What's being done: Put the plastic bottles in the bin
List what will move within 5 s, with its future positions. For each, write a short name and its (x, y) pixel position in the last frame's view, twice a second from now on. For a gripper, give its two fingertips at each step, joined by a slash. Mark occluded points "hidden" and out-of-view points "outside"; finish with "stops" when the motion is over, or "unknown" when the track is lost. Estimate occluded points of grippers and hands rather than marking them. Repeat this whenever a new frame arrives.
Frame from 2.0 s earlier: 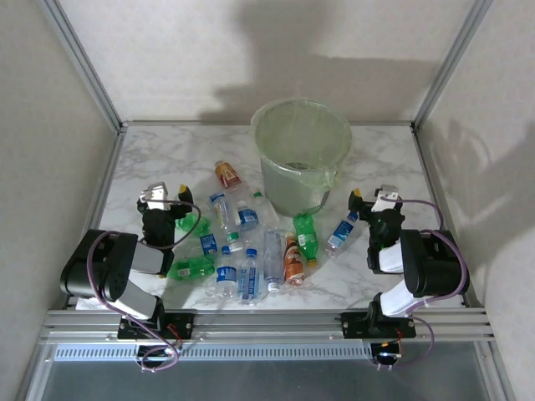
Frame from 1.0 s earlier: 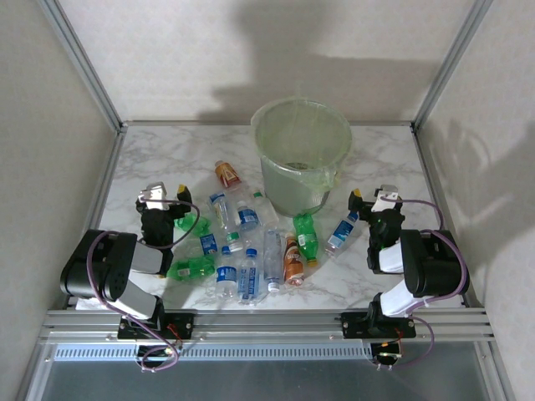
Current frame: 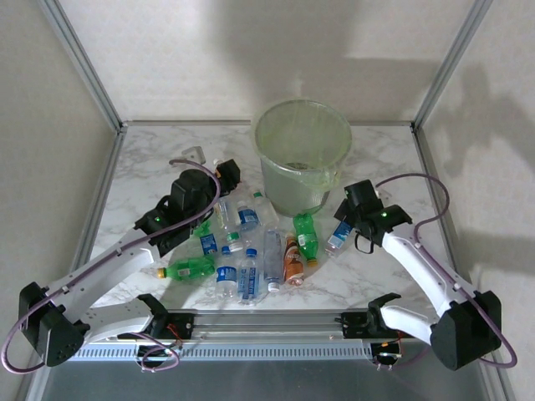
small blue-capped water bottle: (341, 234) (341, 234) (340, 235) (343, 237) (344, 237) (345, 236) (353, 216) (369, 139) (321, 122) (292, 166) hidden
robot's left gripper: (206, 170)/(230, 162) (213, 173)/(237, 165) (212, 172)/(234, 164) (210, 173)/(231, 164) (208, 174)/(229, 165) (206, 177)/(227, 168) (205, 177)/(225, 167) (200, 179)/(220, 168) (200, 188)/(221, 177) (202, 199)/(228, 188) (207, 204)/(233, 194)
robot's right gripper: (346, 213)/(371, 228) (332, 223)/(355, 236) (334, 227)/(353, 239) (340, 226)/(355, 236) (340, 223)/(361, 236) (342, 226)/(357, 235) (351, 208)/(364, 215) (364, 129)/(377, 138) (316, 112)/(330, 118) (300, 112)/(325, 119) (275, 150)/(302, 149)

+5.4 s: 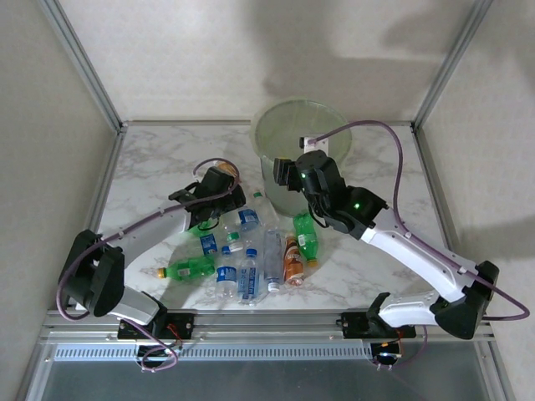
clear bottle with green label: (229, 226) (229, 227) (230, 227) (230, 227) (231, 226) (228, 208) (229, 178) (241, 152) (248, 140) (248, 136) (249, 133)
robot's left gripper: (211, 205)/(237, 196) (212, 208)/(236, 200) (213, 210)/(236, 202) (214, 209)/(234, 203) (215, 209)/(233, 202) (213, 198)/(231, 191) (201, 144)/(218, 133) (223, 127)/(234, 114) (238, 122)/(243, 109) (237, 118)/(240, 105) (229, 123)/(235, 103)
robot's right gripper: (282, 160)/(308, 160) (285, 163)/(312, 164) (287, 163)/(313, 164) (289, 162)/(315, 164) (291, 162)/(317, 164) (291, 162)/(317, 164) (286, 162)/(312, 163) (265, 168)/(289, 164) (250, 162)/(272, 158) (251, 161)/(264, 159) (254, 156)/(263, 155)

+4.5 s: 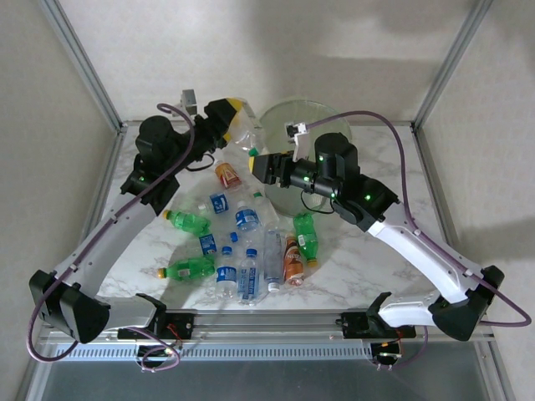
clear bottle with green label: (248, 136) (249, 133) (288, 121) (304, 138) (298, 170) (298, 170) hidden hidden hidden hidden hidden
robot's left gripper: (237, 118)/(240, 105) (230, 123)/(235, 103) (193, 127)/(206, 107) (187, 151)/(204, 133) (184, 163)/(203, 145) (187, 172)/(208, 156) (199, 169)/(221, 157) (210, 172)/(230, 160) (218, 177)/(238, 167) (219, 181)/(237, 173) (220, 180)/(236, 172)
robot's right gripper: (251, 161)/(264, 159) (254, 157)/(263, 155) (287, 130)/(300, 133) (298, 144)/(310, 147) (294, 145)/(314, 149) (278, 145)/(300, 146) (268, 164)/(290, 161) (260, 169)/(282, 165) (258, 171)/(282, 167) (259, 171)/(281, 168) (264, 170)/(285, 167)

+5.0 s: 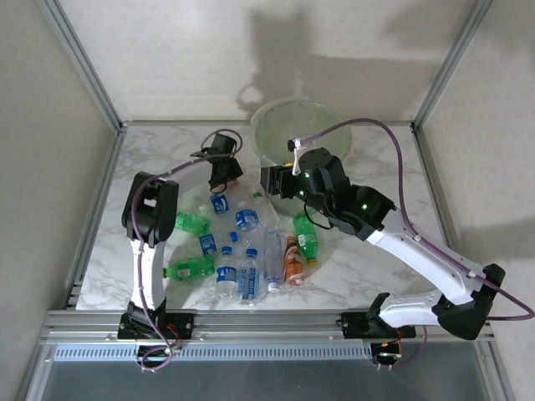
bottle with red and gold label: (228, 172) (220, 152) (225, 150) (239, 155) (253, 161) (261, 165) (266, 155) (292, 144) (296, 147) (298, 156) (311, 167)
robot's left gripper: (220, 180)/(235, 172) (211, 152)/(227, 144) (217, 152)/(235, 152) (245, 159)/(263, 168) (254, 163)/(271, 175) (253, 162)/(273, 174) (239, 155)/(271, 169) (192, 150)/(226, 149) (161, 171)/(187, 156) (152, 213)/(174, 194) (155, 212)/(175, 194)
robot's right gripper: (264, 170)/(285, 167) (271, 165)/(292, 163) (281, 134)/(302, 135) (256, 136)/(278, 135) (255, 141)/(272, 141) (258, 142)/(268, 142) (268, 132)/(277, 132) (307, 110)/(317, 112) (301, 118)/(311, 120) (289, 134)/(306, 135) (292, 133)/(316, 135)

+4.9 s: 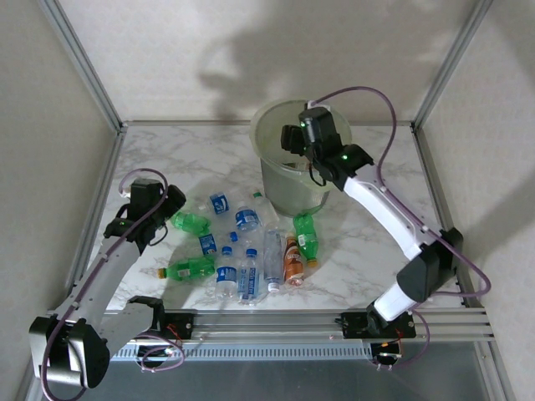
green soda bottle: (306, 238) (306, 238) (306, 238) (306, 238) (306, 238) (310, 239) (317, 239) (335, 219) (341, 184) (325, 136) (305, 121)
robot's left gripper: (154, 213)/(175, 195) (158, 209)/(177, 190) (174, 206)/(193, 190) (177, 198)/(195, 182) (179, 195)/(197, 179) (180, 197)/(198, 181) (182, 198)/(199, 182) (183, 197)/(200, 181) (184, 195)/(201, 179) (183, 195)/(201, 179) (176, 201)/(196, 184)
robot's right gripper: (289, 132)/(312, 135) (285, 177)/(311, 174) (298, 227)/(322, 227) (303, 237)/(327, 240) (300, 237)/(322, 240) (303, 240)/(322, 242) (307, 240)/(324, 243) (325, 230)/(342, 234) (341, 183)/(359, 190) (312, 130)/(331, 135) (293, 122)/(310, 125)

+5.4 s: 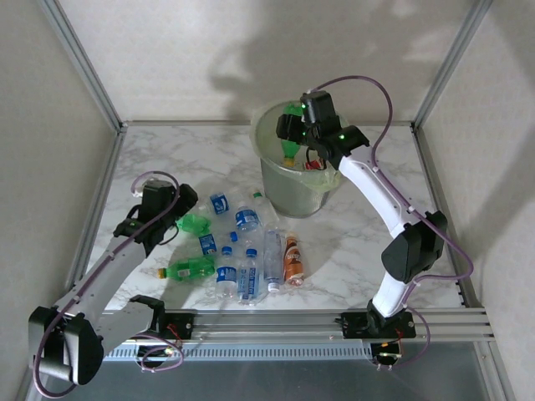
green soda bottle: (293, 134) (299, 167) (299, 167) hidden hidden hidden hidden hidden hidden hidden hidden
green soda bottle: (189, 269) (189, 269) (189, 269) (189, 270) (189, 277) stops
robot's left gripper: (167, 211)/(187, 193) (156, 220)/(174, 200) (162, 228)/(178, 208) (170, 228)/(184, 209) (175, 231)/(189, 213) (177, 224)/(188, 208) (173, 201)/(183, 186) (174, 178)/(185, 161) (177, 214)/(194, 198) (182, 224)/(198, 209) (185, 221)/(198, 210)
robot's right gripper: (284, 126)/(305, 130) (287, 128)/(309, 132) (283, 148)/(306, 150) (284, 151)/(307, 154) (287, 155)/(310, 158) (293, 160)/(315, 163) (286, 165)/(307, 167) (275, 168)/(295, 168) stops

